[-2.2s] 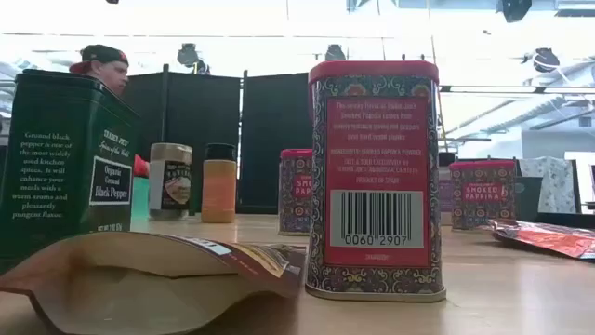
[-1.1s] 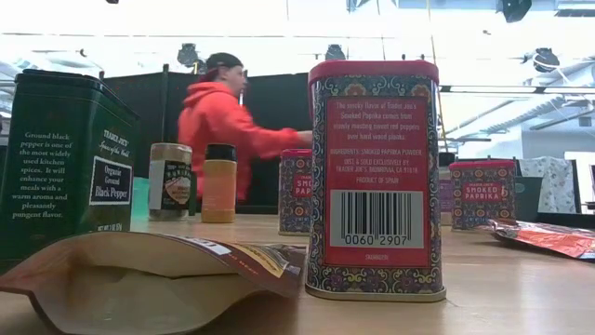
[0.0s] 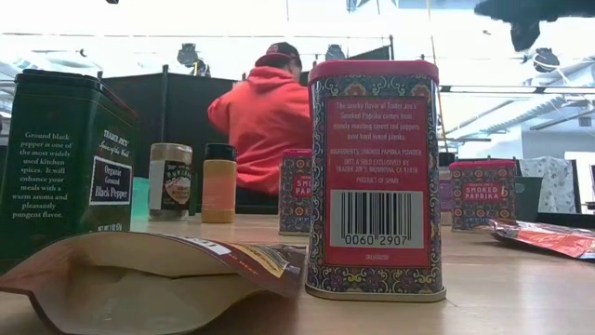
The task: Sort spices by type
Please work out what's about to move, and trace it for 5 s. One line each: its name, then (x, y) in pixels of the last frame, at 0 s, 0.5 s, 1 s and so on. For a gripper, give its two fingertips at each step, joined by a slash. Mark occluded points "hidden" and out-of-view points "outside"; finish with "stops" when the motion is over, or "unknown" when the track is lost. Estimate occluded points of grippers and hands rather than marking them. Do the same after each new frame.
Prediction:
robot's right gripper: (473, 13)/(473, 14) (466, 8)/(466, 8) (457, 24)/(457, 24) (446, 13)/(446, 14) (413, 26)/(413, 26) (412, 46)/(412, 46) (415, 32)/(415, 32) (412, 44)/(413, 44) (412, 49)/(412, 50) (405, 49)/(405, 49) (396, 50)/(396, 50)

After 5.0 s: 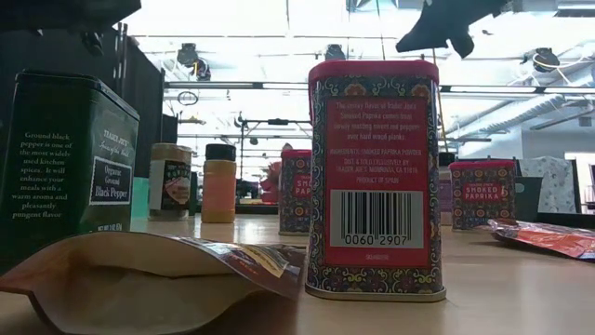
robot's left gripper: outside (139, 1)/outside (140, 5)/(139, 2) outside (140, 4)/(139, 1) (140, 7)/(140, 5) stops
robot's right gripper: (396, 50)/(396, 50) (371, 61)/(378, 67) (347, 70)/(361, 83) (326, 84)/(342, 96) (329, 94)/(349, 104) (329, 129)/(351, 135) (328, 140)/(358, 145) (330, 158)/(362, 161) (327, 168)/(357, 171) (330, 168)/(354, 171) (335, 116)/(354, 123)

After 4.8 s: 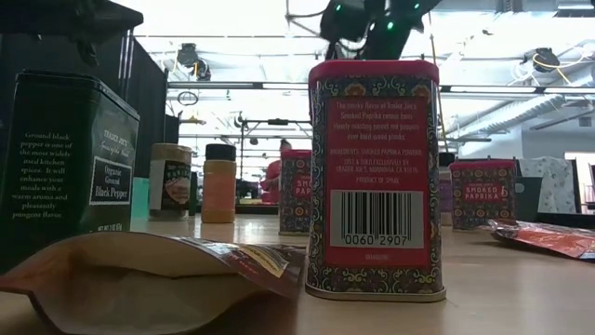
robot's left gripper: (140, 11)/(140, 9) (140, 6)/(139, 4) (141, 11)/(140, 8) (141, 11)/(140, 8) (142, 18)/(142, 15) (143, 28)/(143, 26) stops
robot's right gripper: (333, 139)/(355, 143) (326, 99)/(341, 107) (375, 105)/(390, 110) (421, 113)/(439, 111) (428, 144)/(446, 145) (445, 149)/(464, 148) (445, 164)/(465, 164) (444, 165)/(465, 165) (442, 172)/(463, 173) stops

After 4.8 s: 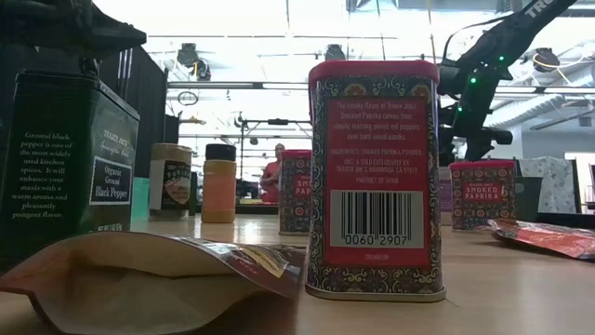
robot's left gripper: (143, 32)/(143, 29) (143, 32)/(143, 29) (143, 32)/(143, 29) (143, 32)/(143, 29) (143, 32)/(143, 29) (143, 32)/(143, 29) (143, 32)/(143, 29) (143, 32)/(143, 29) (143, 32)/(143, 29) (143, 30)/(143, 27) (166, 2)/outside
robot's right gripper: (440, 171)/(460, 172) (437, 170)/(460, 171) (437, 170)/(460, 171) (437, 170)/(460, 171) (437, 170)/(460, 171) (437, 170)/(461, 171) (437, 170)/(461, 172) (436, 169)/(460, 171) (433, 167)/(463, 169) (416, 115)/(441, 122) (391, 74)/(406, 84)

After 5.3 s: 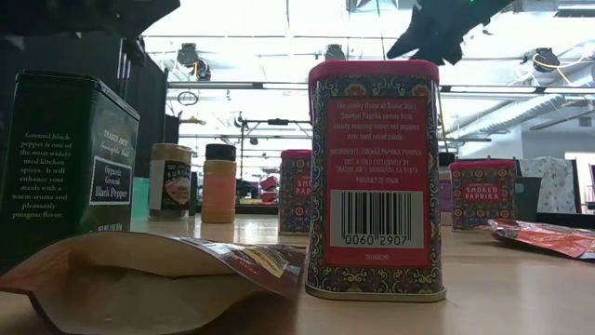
robot's left gripper: outside outside (211, 23)/(210, 19) (224, 18)/(224, 14) (221, 39)/(222, 35) (225, 46)/(226, 44) (232, 52)/(232, 49) (227, 73)/(228, 63) (230, 92)/(232, 82) (227, 112)/(227, 106) (225, 122)/(226, 116)
robot's right gripper: (387, 56)/(398, 70) (388, 25)/(389, 44) outside/(383, 18) outside/(383, 18) outside/(383, 19) (389, 3)/(386, 18) (394, 4)/(391, 14) stops

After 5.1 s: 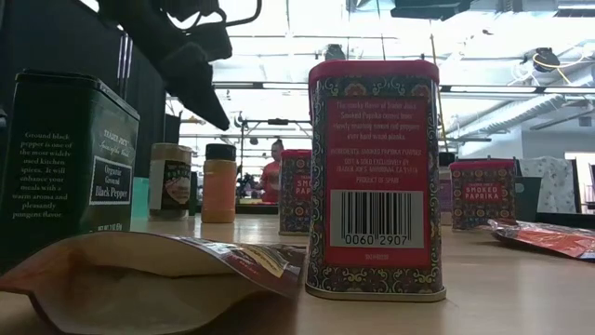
orange spice jar with black lid: (219, 183) (219, 183) (219, 183) (219, 183) (219, 183) (220, 182) (221, 180) (222, 178) (223, 140) (144, 58) (26, 20)
robot's left gripper: (226, 124)/(226, 119) (226, 134)/(226, 130) (223, 137)/(220, 131) (222, 147)/(219, 146) (226, 146)/(225, 145) (227, 146)/(226, 144) (228, 159)/(227, 159) (230, 157)/(229, 158) (243, 114)/(240, 110) outside outside
robot's right gripper: (395, 3)/(391, 13) (395, 3)/(391, 13) (394, 3)/(391, 14) (394, 3)/(391, 14) (394, 3)/(391, 14) (394, 3)/(391, 14) (395, 3)/(391, 14) (394, 3)/(391, 14) (395, 3)/(391, 14) (395, 3)/(392, 16) (384, 13)/(382, 24)

